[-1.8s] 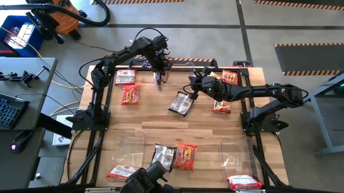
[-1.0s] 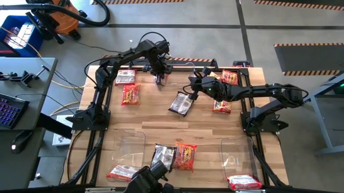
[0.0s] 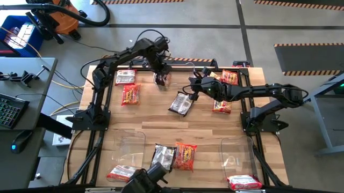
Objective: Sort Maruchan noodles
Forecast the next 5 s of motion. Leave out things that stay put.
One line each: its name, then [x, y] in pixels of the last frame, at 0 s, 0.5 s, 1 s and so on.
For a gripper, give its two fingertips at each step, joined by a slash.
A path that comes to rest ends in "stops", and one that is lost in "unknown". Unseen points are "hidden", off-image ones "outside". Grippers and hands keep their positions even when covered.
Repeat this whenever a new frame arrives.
robot's left gripper: [159, 75]/[162, 76] [166, 71]/[168, 72] [169, 86]/[169, 87] [164, 90]/[164, 90] [165, 94]/[165, 94] stops
robot's right gripper: [189, 78]/[189, 78] [186, 86]/[186, 86] [195, 89]/[195, 89] [211, 91]/[215, 87] [212, 91]/[216, 84] [212, 91]/[214, 87] [214, 90]/[215, 89] [211, 96]/[212, 95] [209, 93]/[214, 86] [211, 90]/[215, 87] [212, 93]/[212, 93]

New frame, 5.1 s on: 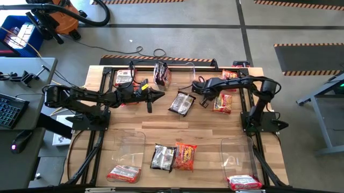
black and silver noodle packet: [182, 104] [177, 106] [172, 107] [167, 106] [162, 106] [159, 106] stops
red Maruchan noodle packet: [207, 86] [191, 101] [179, 107] [172, 101] [166, 94] [163, 90] [163, 89] [164, 92] [166, 95] [168, 102] [172, 108]
red Maruchan noodle packet: [223, 104] [225, 108] stops
robot's left gripper: [165, 94]/[165, 94] [165, 94]/[165, 94] [165, 98]/[165, 98] [154, 98]/[155, 99] [149, 94]/[154, 100] [154, 99]/[159, 105] [155, 96]/[160, 102] [157, 95]/[160, 98] [160, 98]/[160, 98] [165, 110]/[165, 110] [167, 110]/[167, 110]
robot's right gripper: [210, 97]/[210, 97] [203, 118]/[203, 118] [179, 126]/[179, 126] [163, 109]/[163, 109] [159, 100]/[159, 100] [159, 97]/[159, 97] [158, 98]/[158, 98] [158, 98]/[158, 98] [163, 106]/[164, 100] [178, 107]/[176, 96] [175, 110]/[173, 99]

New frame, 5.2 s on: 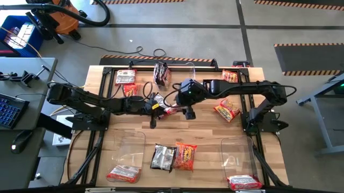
red Maruchan noodle packet: [173, 109] [177, 110] [194, 122] [211, 134] [228, 147] [238, 166] [239, 167] [240, 168] [241, 168] [242, 169] [242, 171]
robot's left gripper: [169, 112]/[169, 112] [173, 111]/[173, 111] [171, 105]/[171, 108] [165, 104]/[165, 105] stops
robot's right gripper: [177, 111]/[175, 101] [181, 115]/[180, 108] [182, 115]/[182, 112] [201, 128]/[200, 124] [229, 150]/[228, 146] [238, 167]/[238, 163] [239, 172]/[238, 168] [243, 170]/[242, 166] [245, 170]/[245, 166] stops

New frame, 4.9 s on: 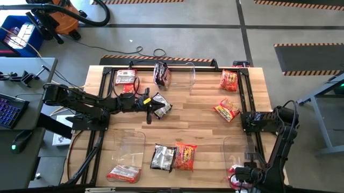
robot's left gripper: [165, 105]/[165, 105] [165, 105]/[165, 106] [165, 105]/[165, 106] [165, 105]/[165, 106] [163, 102]/[163, 102] [142, 98]/[143, 100] [122, 105]/[126, 108] [121, 102]/[125, 105] [123, 101]/[127, 103] [119, 100]/[124, 103] [117, 101]/[122, 103]
robot's right gripper: [247, 172]/[247, 168] [246, 174]/[245, 167] [245, 179]/[245, 173] [232, 163]/[232, 162] [206, 154]/[206, 154] [192, 125]/[192, 125] [191, 113]/[191, 113] stops

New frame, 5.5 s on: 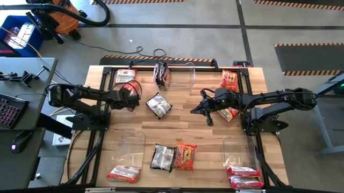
orange noodle packet: [131, 92] [134, 91] [138, 90] [145, 96] [155, 96] [155, 95] [154, 94] [155, 97] [155, 102] [154, 103] [152, 104]
robot's left gripper: [121, 98]/[122, 99] [126, 86]/[126, 86] [131, 85]/[131, 85] [140, 87]/[140, 87] [148, 85]/[148, 85] [147, 83]/[147, 83] [147, 81]/[147, 81] [142, 85]/[142, 86] [138, 91]/[139, 95] [149, 98]/[150, 106] [153, 100]/[155, 108]
robot's right gripper: [191, 112]/[191, 112] [191, 112]/[191, 112] [191, 111]/[190, 109] [181, 112]/[180, 107] [170, 102]/[168, 98] [163, 99]/[160, 94] [158, 99]/[156, 95] [159, 99]/[158, 96] [162, 105]/[161, 102] [160, 109]/[159, 105] [160, 109]/[159, 105]

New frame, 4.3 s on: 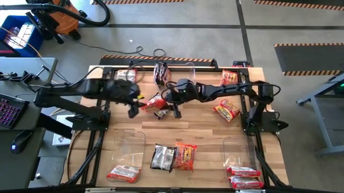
orange noodle packet: [154, 103] [153, 103] [152, 104] [152, 105] [146, 113] [137, 129] [128, 155] [126, 172] stops
robot's left gripper: [144, 98]/[146, 104] [153, 100]/[154, 109] [154, 101]/[155, 109] [155, 106]/[155, 112] [148, 109]/[148, 110] [137, 131]/[137, 133] [126, 155]/[126, 157] [127, 166]/[126, 168] [130, 162]/[129, 166] [130, 163]/[129, 166] [128, 164]/[128, 169]
robot's right gripper: [160, 108]/[159, 104] [160, 109]/[159, 105] [160, 109]/[159, 105] [160, 109]/[159, 105] [161, 105]/[160, 98] [170, 99]/[169, 97] stops

